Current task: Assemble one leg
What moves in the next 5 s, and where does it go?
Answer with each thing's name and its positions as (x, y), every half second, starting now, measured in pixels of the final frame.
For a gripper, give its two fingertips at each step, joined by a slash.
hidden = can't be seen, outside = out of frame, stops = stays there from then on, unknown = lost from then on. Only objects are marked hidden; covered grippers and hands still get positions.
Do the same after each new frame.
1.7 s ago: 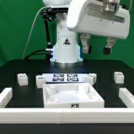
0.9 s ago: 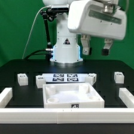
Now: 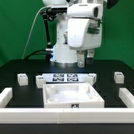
white square tabletop: (72, 97) (72, 97) (72, 97) (72, 97) (72, 97) (72, 97) (70, 96) (73, 97) (85, 97) (100, 100) (100, 100)
gripper: (82, 66)/(89, 63) (87, 72)/(85, 69) (83, 73)/(81, 69) (74, 80)/(71, 74) (71, 88)/(69, 81) (70, 91)/(69, 85) (70, 88)/(70, 87) (70, 88)/(70, 87) (87, 89)/(87, 89) (98, 91)/(98, 91) (99, 93)/(97, 89)

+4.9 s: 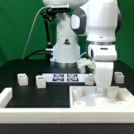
gripper: (98, 92)/(97, 90) (100, 95)/(96, 88) (100, 88)/(97, 81) (106, 67)/(105, 64) (103, 68)/(109, 65) (112, 72)/(126, 70) (113, 72)/(129, 71) (113, 72)/(129, 71) (111, 71)/(127, 71) (112, 72)/(128, 72) (110, 76)/(126, 77)

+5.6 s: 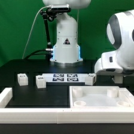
white table leg with tags: (118, 77) (118, 77) (117, 64) (116, 64) (115, 63) (117, 61) (119, 61) (123, 63) (127, 66) (128, 70) (126, 77)
gripper: (112, 77)/(122, 77) (114, 77)/(121, 77) (112, 66)/(120, 65) (114, 60)/(121, 59) (111, 63)/(119, 62) (113, 61)/(121, 60) (115, 59)/(123, 58) (115, 59)/(123, 58) (123, 66)/(132, 65) (123, 69)/(132, 68) (122, 75)/(131, 74)

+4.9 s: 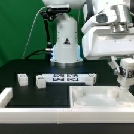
white table leg with tags: (127, 75) (125, 86) (125, 88) (125, 87) (125, 85) (125, 89) (124, 93) stops
gripper: (121, 74)/(131, 73) (119, 83)/(128, 82) (120, 87)/(130, 86) (122, 83)/(132, 82) (120, 81)/(129, 80) (119, 86)/(129, 85) (119, 92)/(128, 91) (113, 94)/(133, 91) (113, 90)/outside (115, 82)/outside (115, 86)/outside

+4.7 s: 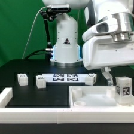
gripper: (115, 85)/outside (116, 88)/outside (118, 88)/(133, 85) (120, 88)/(130, 85) (119, 88)/(131, 87) (120, 87)/(130, 89) (120, 87)/(130, 89) (116, 85)/outside (115, 87)/outside (113, 89)/outside (119, 88)/(130, 87)

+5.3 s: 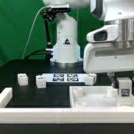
white table leg with tags: (124, 94) (122, 94) (124, 94) (125, 94) (124, 94) (124, 94) (124, 94) (122, 94) (122, 94) (123, 95) (125, 95)
gripper: (119, 88)/(130, 88) (116, 88)/(127, 89) (118, 88)/(127, 90) (114, 86)/outside (114, 87)/outside (112, 89)/outside (118, 89)/(131, 88) (117, 90)/(128, 89) (116, 89)/(126, 90) (118, 88)/(126, 89) (113, 87)/outside

